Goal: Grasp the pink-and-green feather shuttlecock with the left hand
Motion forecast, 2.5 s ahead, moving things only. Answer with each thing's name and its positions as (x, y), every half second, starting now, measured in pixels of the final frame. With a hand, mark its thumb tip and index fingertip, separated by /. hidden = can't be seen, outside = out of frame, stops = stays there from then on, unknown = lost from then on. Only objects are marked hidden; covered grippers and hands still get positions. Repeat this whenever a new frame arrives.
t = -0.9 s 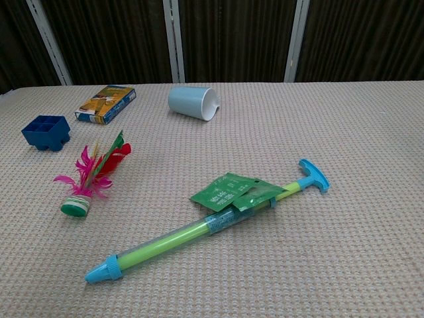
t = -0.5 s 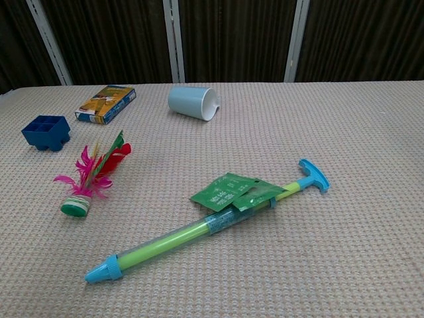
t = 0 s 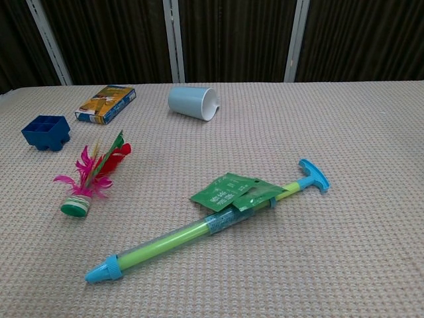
pink-and-green feather shuttlecock: (93, 176) (93, 176) (93, 176) (98, 177) (102, 164) (77, 182)
left robot hand: outside (49, 150)/(66, 126) (81, 163)/(104, 139) (93, 162)/(105, 153) (97, 138)/(105, 127) (97, 137)/(98, 130)

